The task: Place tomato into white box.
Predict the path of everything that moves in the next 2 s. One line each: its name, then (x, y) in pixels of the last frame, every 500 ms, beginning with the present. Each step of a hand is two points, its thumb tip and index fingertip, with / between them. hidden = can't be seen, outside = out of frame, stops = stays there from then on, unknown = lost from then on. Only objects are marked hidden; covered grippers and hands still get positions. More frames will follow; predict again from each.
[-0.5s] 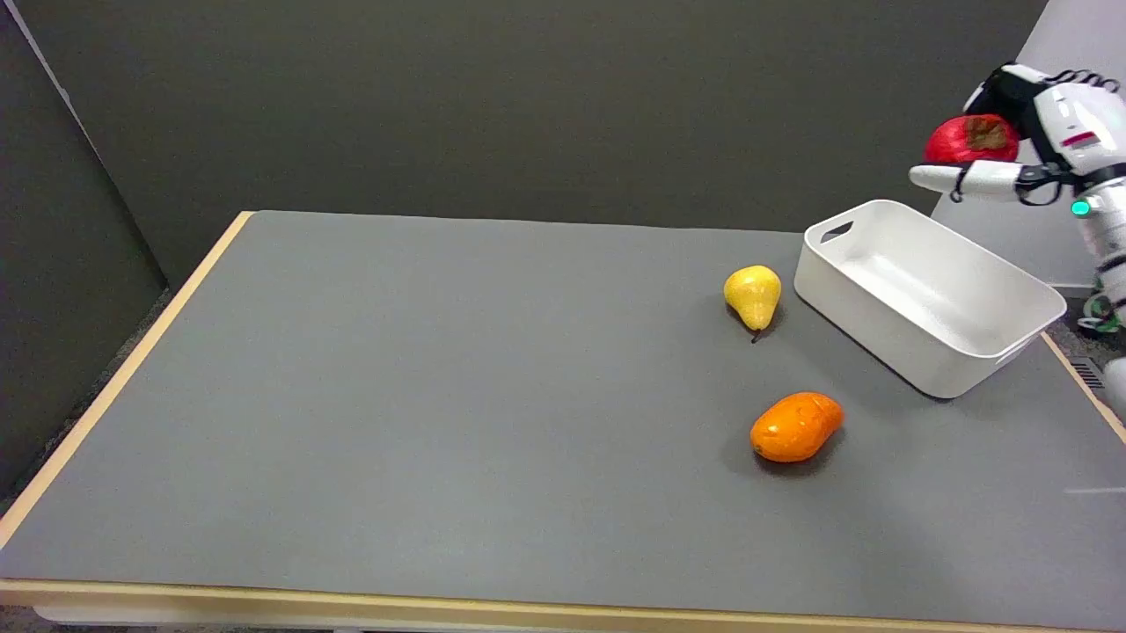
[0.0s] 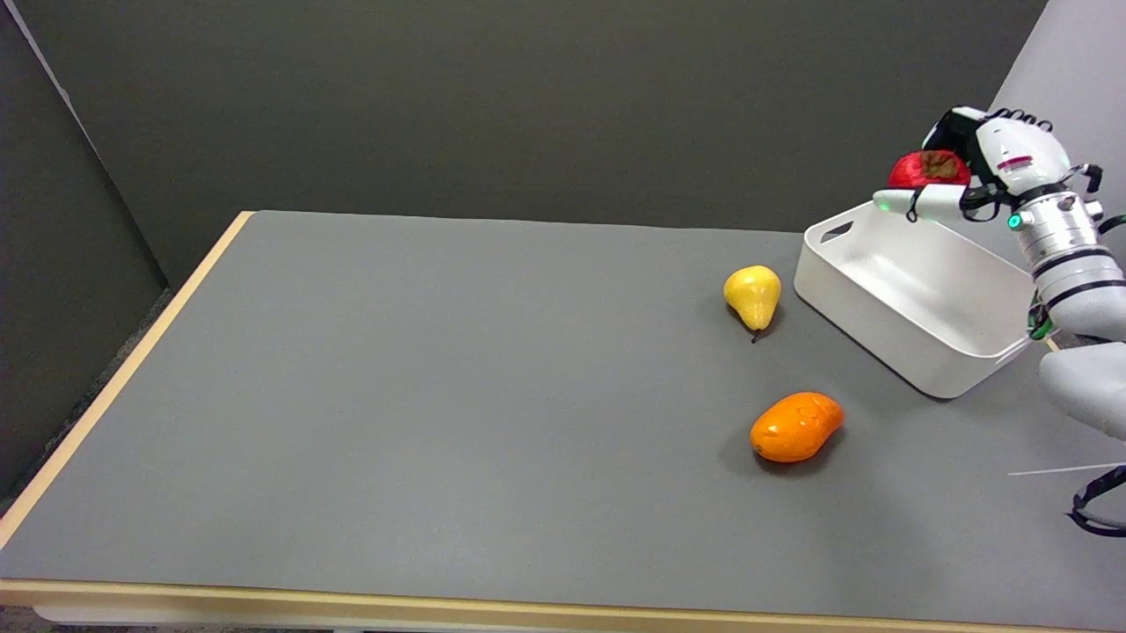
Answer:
red tomato: (929, 179) (918, 209) (903, 265) (862, 257) (881, 258)
white robot hand: (876, 199)/(924, 151) (866, 223)/(915, 183) (883, 195)/(915, 151) (885, 174)/(918, 127) (836, 90)/(855, 21)

